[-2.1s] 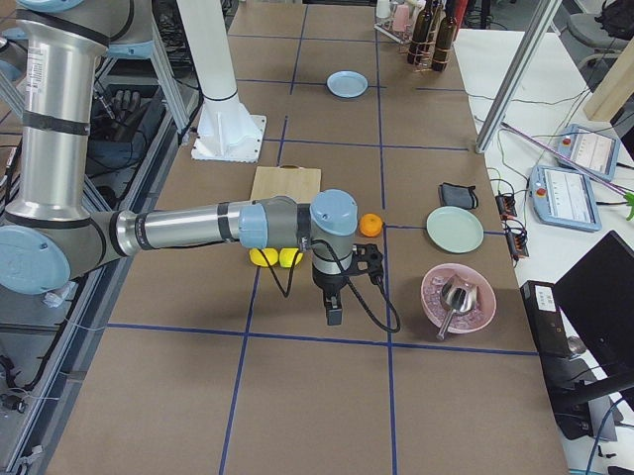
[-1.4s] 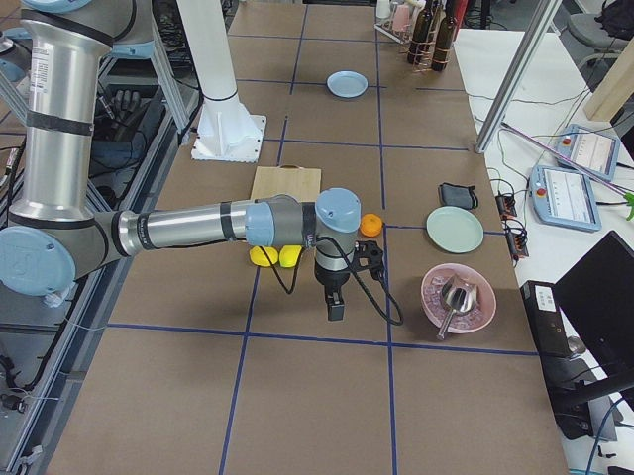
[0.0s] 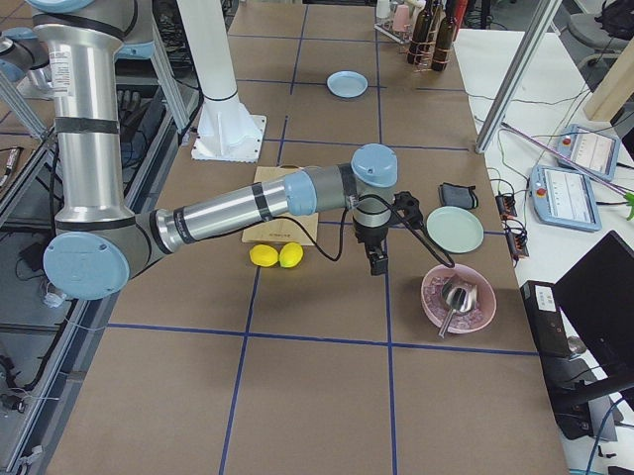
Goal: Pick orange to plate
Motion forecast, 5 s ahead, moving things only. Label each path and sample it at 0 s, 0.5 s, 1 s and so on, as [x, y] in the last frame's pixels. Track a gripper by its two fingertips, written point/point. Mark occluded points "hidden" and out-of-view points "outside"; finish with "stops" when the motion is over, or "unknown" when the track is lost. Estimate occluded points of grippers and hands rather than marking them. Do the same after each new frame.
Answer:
light blue plate: [347, 84] [347, 84] [347, 84] [347, 84] [347, 84] [349, 89] [357, 106] [365, 123] [367, 135] [362, 142] [361, 143]
robot's left gripper: outside/[368, 5] [371, 29]/[367, 35] [361, 56]/[360, 63] [354, 68]/[354, 74] [350, 73]/[350, 78] [350, 77]/[350, 77] [357, 84]/[357, 84] [372, 108]/[372, 108] [369, 126]/[369, 126] [363, 132]/[363, 132] [367, 113]/[365, 118]

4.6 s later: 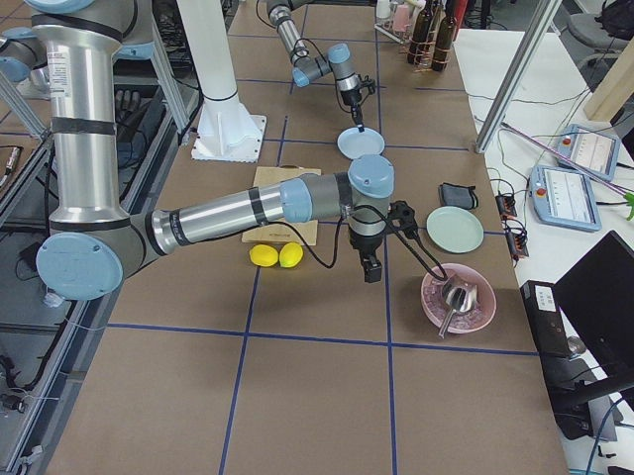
robot's left gripper: [363, 132]/[362, 132] [369, 101]/[366, 108] [388, 38]/[378, 48] outside/[374, 0] outside stops
robot's right gripper: [358, 249]/[369, 280] [358, 249]/[369, 279] [358, 248]/[370, 278] [359, 247]/[371, 277] [363, 237]/[376, 265] [368, 213]/[379, 237] [376, 205]/[385, 226] [374, 206]/[381, 226] [370, 210]/[378, 229] [367, 216]/[375, 235] [370, 212]/[376, 228]

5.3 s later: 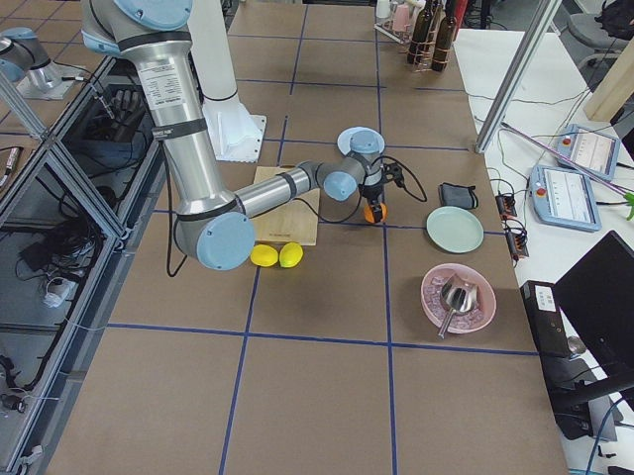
orange fruit: [374, 212] [374, 171] [372, 143] [368, 142] [363, 141] stops
robot's right gripper: [375, 185]/[380, 200] [374, 145]/[375, 159] [366, 137]/[367, 149] [362, 137]/[363, 149] [370, 127]/[371, 142] [402, 147]/[411, 164] [416, 211]/[433, 234] [382, 301]/[399, 333] [359, 326]/[365, 363] [352, 329]/[356, 367] [349, 331]/[354, 368]

